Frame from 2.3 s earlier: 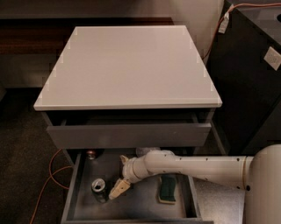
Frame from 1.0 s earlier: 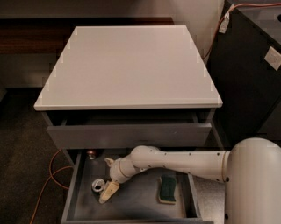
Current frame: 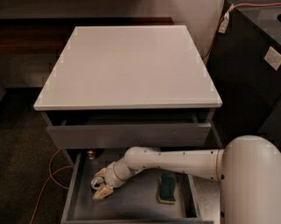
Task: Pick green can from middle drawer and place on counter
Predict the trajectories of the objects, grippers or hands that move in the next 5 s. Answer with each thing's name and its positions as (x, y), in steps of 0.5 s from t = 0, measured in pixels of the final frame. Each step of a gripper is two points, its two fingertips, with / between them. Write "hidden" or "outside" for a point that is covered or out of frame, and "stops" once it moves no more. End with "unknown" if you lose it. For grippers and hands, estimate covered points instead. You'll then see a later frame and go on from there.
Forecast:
green can: (100, 189) (98, 188) (97, 188) (95, 185) (94, 182) (83, 176) (76, 172) (73, 168) (74, 166) (83, 153) (94, 140)
robot gripper: (94, 199)/(93, 179) (92, 199)/(90, 177) (90, 199)/(88, 175) (88, 197)/(87, 172) (86, 194)/(85, 168) (74, 190)/(76, 163) (66, 187)/(69, 158) (62, 185)/(66, 153) (62, 182)/(67, 151) (68, 170)/(75, 137) (77, 156)/(85, 123)

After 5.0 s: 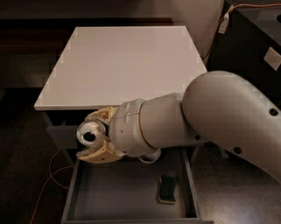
green can: (94, 140) (114, 126) (123, 121) (128, 114) (135, 100) (143, 92) (149, 85) (153, 80) (157, 75) (156, 73) (154, 70)
robot gripper: (77, 156)/(85, 123) (97, 140)/(106, 108) (106, 133)/(115, 102) (112, 122)/(122, 95) (121, 104)/(133, 84) (130, 93)/(141, 75) (136, 86)/(145, 69) (140, 80)/(149, 65) (144, 73)/(152, 60) (143, 71)/(150, 59) (142, 68)/(148, 58)

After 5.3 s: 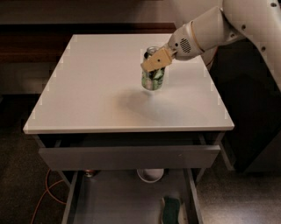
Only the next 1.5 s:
green can: (153, 69) (150, 71) (149, 74) (148, 75)
robot gripper: (141, 66)/(147, 57) (138, 69)/(144, 60) (137, 72)/(143, 62) (137, 74)/(143, 64)

